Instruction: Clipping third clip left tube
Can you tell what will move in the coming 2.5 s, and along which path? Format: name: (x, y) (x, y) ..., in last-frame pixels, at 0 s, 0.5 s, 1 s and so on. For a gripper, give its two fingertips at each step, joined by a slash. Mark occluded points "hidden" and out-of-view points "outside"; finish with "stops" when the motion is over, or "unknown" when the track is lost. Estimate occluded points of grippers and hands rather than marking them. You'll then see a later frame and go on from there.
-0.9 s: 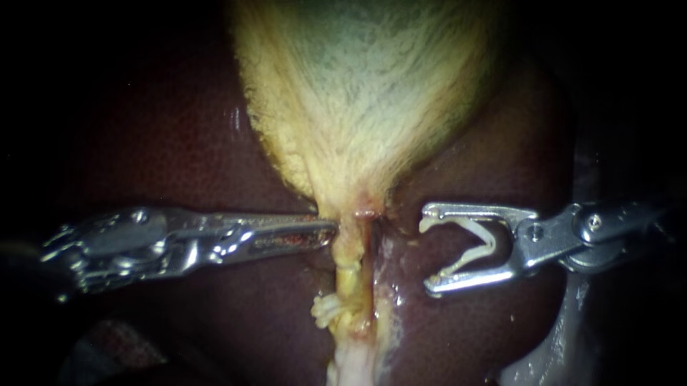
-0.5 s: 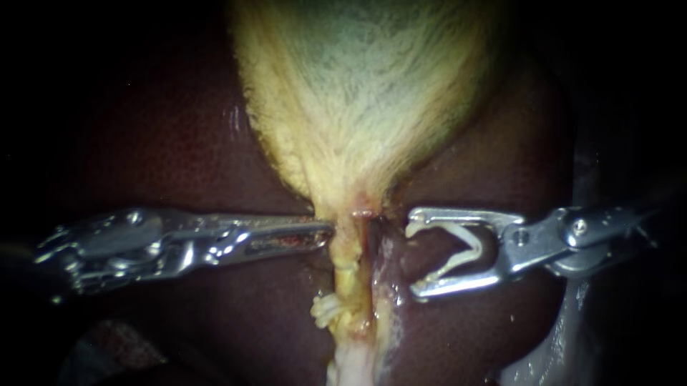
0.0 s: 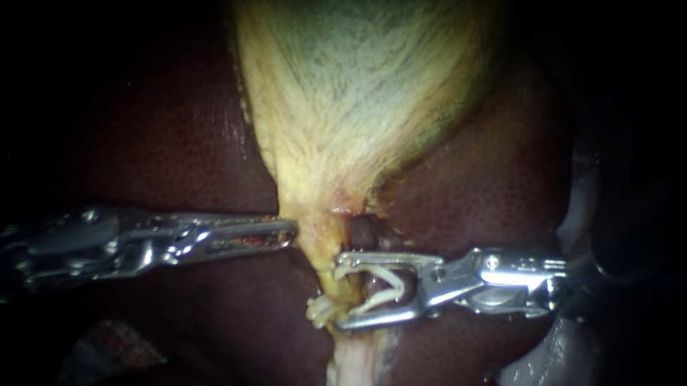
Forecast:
white surgical clip: (371, 287) (350, 300) (328, 313) (319, 299) (324, 276) (331, 271)
left gripper: (297, 225)/(295, 238) (301, 228)/(299, 241) (304, 231)/(303, 245) stops
right gripper: (338, 258)/(336, 326) (318, 273)/(317, 338) (298, 288)/(299, 349) (290, 275)/(289, 334) (294, 256)/(290, 304) (299, 265)/(297, 281)

